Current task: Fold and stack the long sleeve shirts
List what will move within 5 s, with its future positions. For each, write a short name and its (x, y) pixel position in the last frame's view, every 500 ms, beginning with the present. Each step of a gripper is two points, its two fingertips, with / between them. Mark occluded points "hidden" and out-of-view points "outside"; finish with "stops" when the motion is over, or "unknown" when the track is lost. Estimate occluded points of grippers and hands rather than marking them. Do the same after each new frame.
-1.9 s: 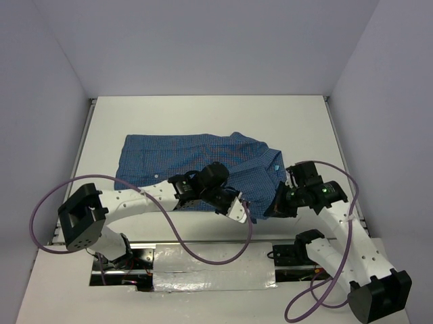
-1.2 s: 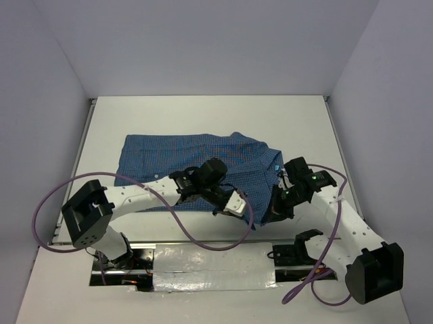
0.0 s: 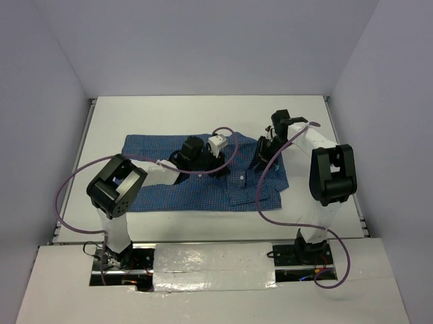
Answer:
robot's left gripper: (227, 167)/(230, 171) (220, 158)/(228, 165) (213, 157)/(220, 169) (206, 161)/(213, 173) (202, 161)/(210, 173) (199, 160)/(207, 172) (198, 159)/(206, 171) (172, 139)/(183, 150) (105, 180)/(126, 183) (121, 196)/(121, 196) (113, 188)/(124, 192)
robot's right gripper: (250, 168)/(255, 171) (260, 183)/(268, 189) (253, 195)/(259, 202) (255, 192)/(261, 201) (258, 195)/(259, 197) (260, 191)/(260, 191) (261, 201)/(265, 204) (265, 190)/(282, 205) (267, 195)/(281, 207) (271, 202)/(272, 203) (272, 175)/(287, 186)

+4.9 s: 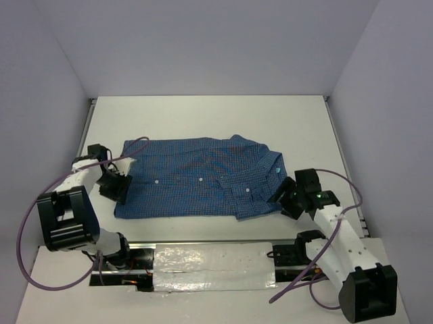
robot's left gripper: (116, 200)/(125, 203) (107, 144)/(124, 147) (116, 150)/(134, 151) (131, 146)/(138, 147) (138, 152)/(138, 152) (138, 155)/(138, 155) (138, 159)/(138, 159) stops
robot's right gripper: (269, 200)/(281, 211) (252, 117)/(268, 124) (223, 136)/(237, 140) (233, 142)/(238, 143) (236, 126)/(236, 126) (232, 148)/(235, 148) (224, 182)/(241, 174) (205, 153)/(222, 147) (218, 158)/(218, 158) (238, 123)/(238, 123) (218, 171)/(222, 170)

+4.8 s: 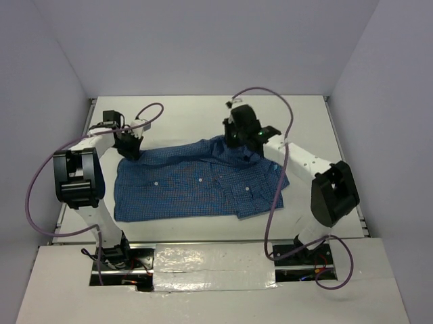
blue checked long sleeve shirt: (202, 181) (203, 184) (204, 186) (204, 186) (204, 186) (205, 178) (206, 172) (205, 177) (203, 184) stops
robot's left gripper: (139, 158)/(139, 158) (136, 160)/(139, 165) (128, 181)/(127, 193) (132, 153)/(140, 168) (138, 169)/(138, 169) (134, 144)/(134, 144) (132, 134)/(132, 134) (133, 153)/(133, 153) (127, 177)/(123, 189) (127, 150)/(131, 161) (134, 158)/(138, 167)
robot's right gripper: (225, 141)/(226, 141) (229, 191)/(235, 189) (232, 162)/(247, 158) (225, 139)/(242, 139) (235, 139)/(235, 139) (258, 87)/(258, 87) (255, 61)/(255, 61) (249, 106)/(249, 106) (247, 150)/(247, 150) (247, 153)/(247, 153) (248, 156)/(248, 156)

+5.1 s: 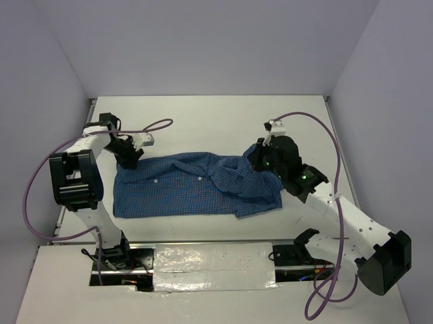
blue checked long sleeve shirt: (202, 184) (204, 182) (204, 168) stops
robot's left gripper: (134, 162)/(136, 168) (134, 154)/(134, 154) (132, 134)/(135, 138) (134, 137)/(140, 144) (135, 132)/(141, 137) (136, 136)/(143, 141) (140, 140)/(140, 140) (137, 136)/(141, 139) (136, 136)/(142, 140) (136, 138)/(142, 142) (138, 138)/(140, 139)
robot's right gripper: (249, 156)/(249, 156) (255, 141)/(255, 141) (255, 84)/(255, 84) (248, 103)/(248, 103) (247, 107)/(247, 107) (246, 107)/(246, 107) (246, 107)/(246, 107) (247, 108)/(247, 108) stops

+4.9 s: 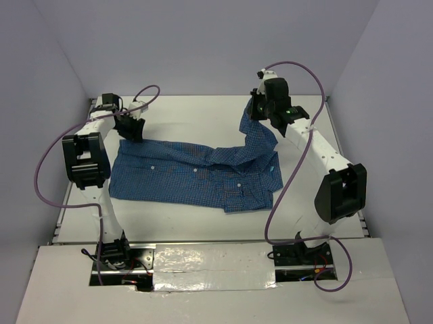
robot's left gripper: (135, 137)/(142, 141) (139, 138)/(139, 139) (134, 131)/(134, 131) (133, 131)/(133, 131) (131, 110)/(131, 110) (127, 139)/(127, 139) (125, 156)/(125, 156) (123, 160)/(122, 171) (138, 134)/(138, 151) (171, 169)/(171, 182) (166, 167)/(170, 179)
robot's right gripper: (248, 111)/(248, 111) (248, 111)/(248, 111) (249, 109)/(249, 109) (249, 84)/(249, 84) (256, 67)/(256, 67) (243, 106)/(243, 106) (246, 142)/(246, 142) (238, 158)/(238, 158) (216, 223)/(226, 213) (227, 191)/(232, 189) (222, 185)/(233, 181)

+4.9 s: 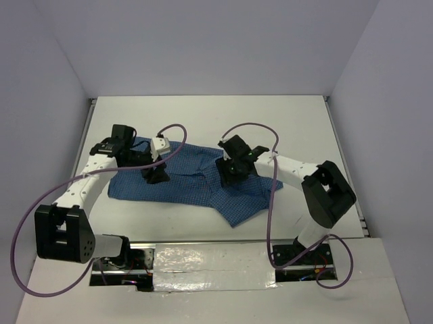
blue checked long sleeve shirt: (199, 177) (199, 177) (199, 177) (199, 177) (198, 176) (199, 174) (202, 168) (204, 162) (203, 158) (203, 158) (201, 167)
robot's left gripper: (167, 167)/(170, 179) (167, 167)/(171, 180) (176, 170)/(178, 184) (221, 179)/(222, 196) (230, 201)/(230, 202) (226, 170)/(226, 170) (220, 101)/(220, 101) (222, 60)/(222, 60) (214, 43)/(214, 43) (222, 51)/(222, 51) (226, 116)/(226, 116)
robot's right gripper: (222, 185)/(233, 182) (223, 190)/(228, 188) (225, 188)/(225, 188) (228, 188)/(228, 188) (231, 183)/(231, 183) (243, 170)/(259, 163) (269, 144)/(269, 144) (261, 154)/(261, 154) (251, 149)/(251, 149) (250, 140)/(250, 140) (263, 124)/(271, 132)

